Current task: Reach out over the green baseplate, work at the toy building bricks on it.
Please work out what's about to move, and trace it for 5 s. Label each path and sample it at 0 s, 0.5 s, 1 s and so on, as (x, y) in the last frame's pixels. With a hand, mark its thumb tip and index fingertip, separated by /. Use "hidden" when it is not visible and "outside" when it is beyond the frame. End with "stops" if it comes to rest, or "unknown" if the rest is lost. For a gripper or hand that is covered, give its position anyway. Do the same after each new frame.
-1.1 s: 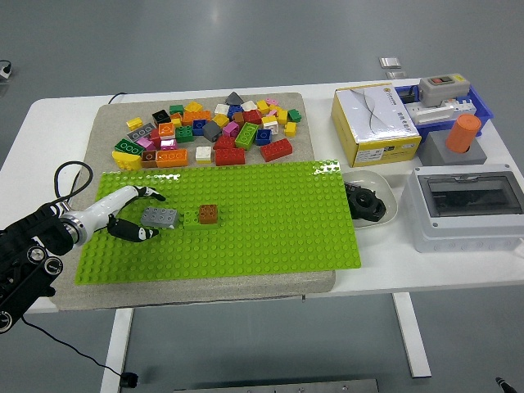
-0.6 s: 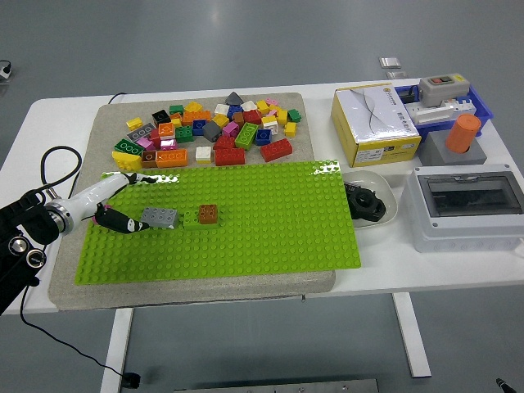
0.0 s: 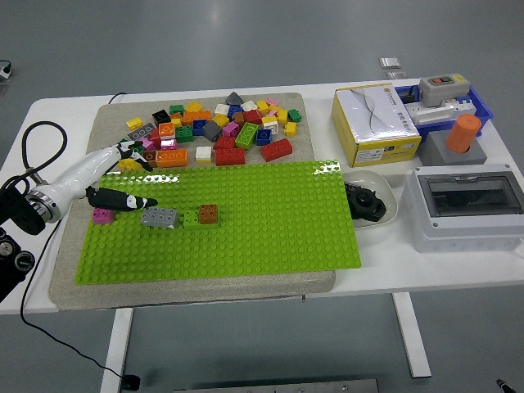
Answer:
white and black robot hand: (157, 202)/(152, 170) (169, 196)/(156, 193) (169, 210)/(156, 209) (170, 216)/(157, 214) (174, 214)/(161, 214) (175, 215)/(161, 215) (176, 214)/(161, 215) (176, 205)/(161, 209) (173, 203)/(158, 206) (176, 203)/(161, 206) (177, 211)/(163, 213)

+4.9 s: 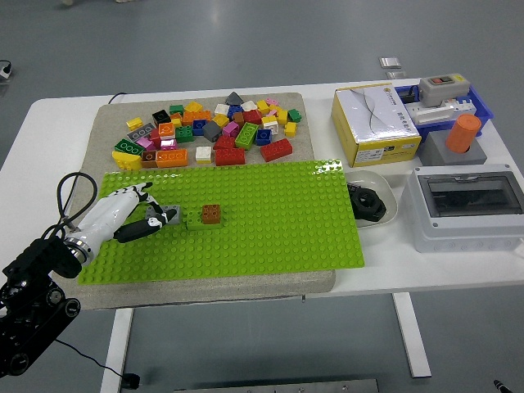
white and black robot hand: (176, 210)/(162, 213) (178, 214)/(164, 215) (179, 213)/(164, 215) (181, 212)/(165, 214) (178, 212)/(164, 215) (176, 204)/(163, 208) (155, 178)/(143, 181) (118, 160)/(107, 157) (132, 174)/(112, 151) (124, 182)/(109, 155) (128, 185)/(115, 159)

